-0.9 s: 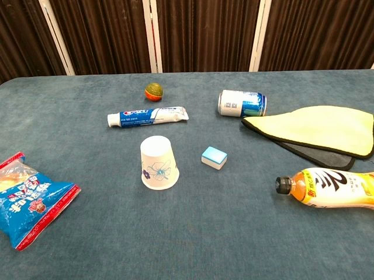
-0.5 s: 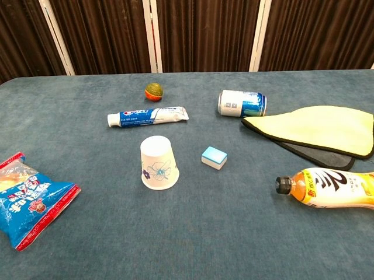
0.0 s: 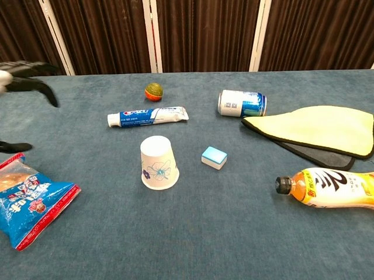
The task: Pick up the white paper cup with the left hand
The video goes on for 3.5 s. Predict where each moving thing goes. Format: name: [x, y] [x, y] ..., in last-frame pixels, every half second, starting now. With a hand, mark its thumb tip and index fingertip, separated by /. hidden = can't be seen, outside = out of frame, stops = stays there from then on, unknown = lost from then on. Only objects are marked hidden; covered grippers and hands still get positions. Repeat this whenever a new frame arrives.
white paper cup with flower print: [159, 163] [159, 163] [159, 163] [159, 163] [162, 159] [184, 130] [212, 143] [216, 146]
left robot hand: [31, 146]/[57, 106] [124, 169]/[156, 125] [146, 174]/[176, 135] [150, 174]/[176, 142] [159, 165]/[177, 144] [181, 136]/[196, 114] [209, 149]/[224, 128] [215, 164]/[243, 117]

